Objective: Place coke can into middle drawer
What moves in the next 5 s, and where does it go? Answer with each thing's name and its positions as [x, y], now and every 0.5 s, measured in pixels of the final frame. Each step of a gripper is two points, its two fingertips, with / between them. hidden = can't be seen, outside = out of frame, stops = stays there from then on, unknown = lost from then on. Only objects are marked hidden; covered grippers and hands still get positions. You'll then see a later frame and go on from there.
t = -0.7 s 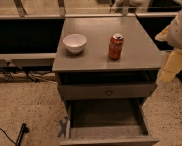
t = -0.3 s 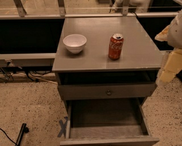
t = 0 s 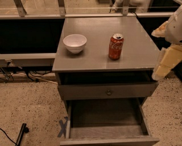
red coke can: [116, 47] [116, 47] [116, 47] [116, 47] [116, 47] [116, 45] [117, 45] [123, 47] [137, 56] [135, 70] [133, 74]
robot gripper: [155, 78]/[152, 34] [141, 62]/[145, 23] [129, 51]/[138, 19] [120, 45]/[132, 20] [114, 44]/[127, 23] [111, 42]/[118, 31] [112, 41]/[116, 32] [118, 44]/[122, 34] [131, 55]/[134, 41] [128, 72]/[130, 56] [127, 75]/[129, 60]

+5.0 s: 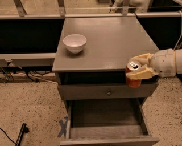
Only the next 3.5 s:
red coke can: [133, 74] [126, 96] [123, 107] [121, 113] [120, 118] [119, 122] [118, 123] [117, 123]
robot gripper: [127, 75]/[129, 60] [121, 97]/[125, 84] [119, 108]/[123, 96] [117, 113]/[121, 102] [115, 119]/[119, 108] [115, 123]/[119, 112] [114, 124]/[118, 114] [113, 125]/[117, 114]

